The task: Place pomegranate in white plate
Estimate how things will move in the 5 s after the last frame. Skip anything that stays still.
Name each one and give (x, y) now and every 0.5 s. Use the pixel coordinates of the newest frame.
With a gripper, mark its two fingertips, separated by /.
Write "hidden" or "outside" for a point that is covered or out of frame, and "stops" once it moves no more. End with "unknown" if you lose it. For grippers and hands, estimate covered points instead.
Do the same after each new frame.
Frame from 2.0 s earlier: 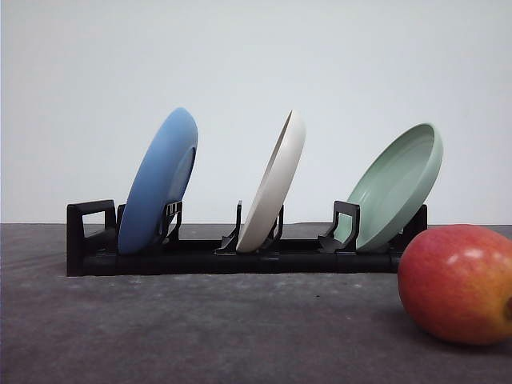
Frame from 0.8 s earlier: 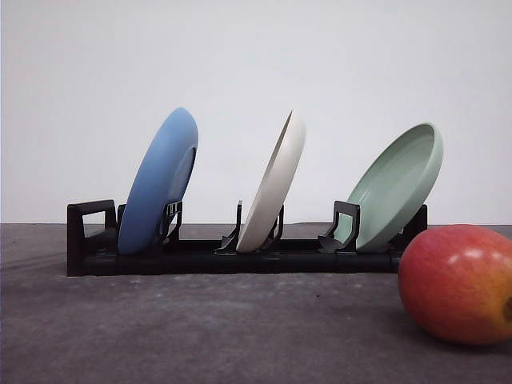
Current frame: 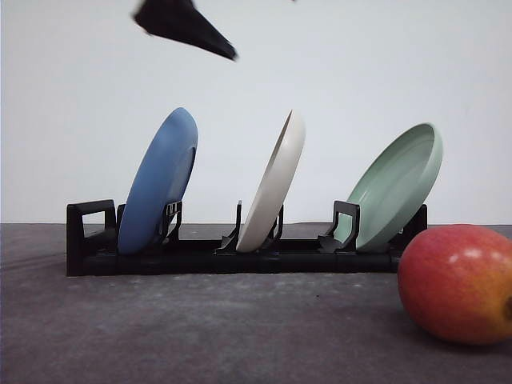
white plate: (272, 182) (272, 182) (271, 174) (264, 115) (258, 56) (216, 152) (175, 249) (149, 311) (149, 322) stops
robot's left gripper: (251, 53)/(290, 9) (314, 132)/(358, 109) (324, 161)/(330, 159) (318, 146)/(318, 146) outside (201, 116)/(201, 116) (178, 355)/(178, 355) (178, 335)/outside (173, 192)/(251, 216) outside outside
robot's right gripper: outside outside outside outside outside outside outside outside outside (438, 118)/(504, 156) (399, 250)/(471, 272)

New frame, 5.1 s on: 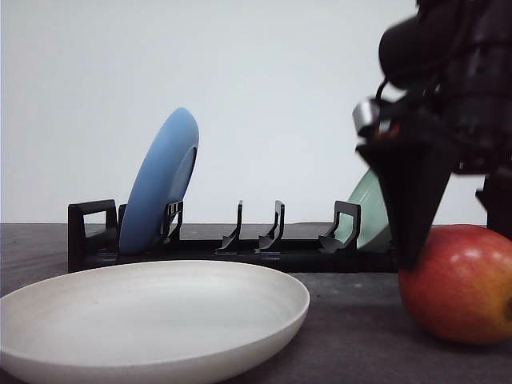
red pomegranate: (462, 284) (416, 232) (306, 222) (171, 262) (176, 273) (179, 277) stops
robot's right gripper: (399, 275)/(472, 293) (422, 305)/(465, 314) (187, 209)/(230, 222) (113, 307)/(171, 303) (98, 311)/(188, 304) (143, 99)/(215, 129) outside outside outside stops

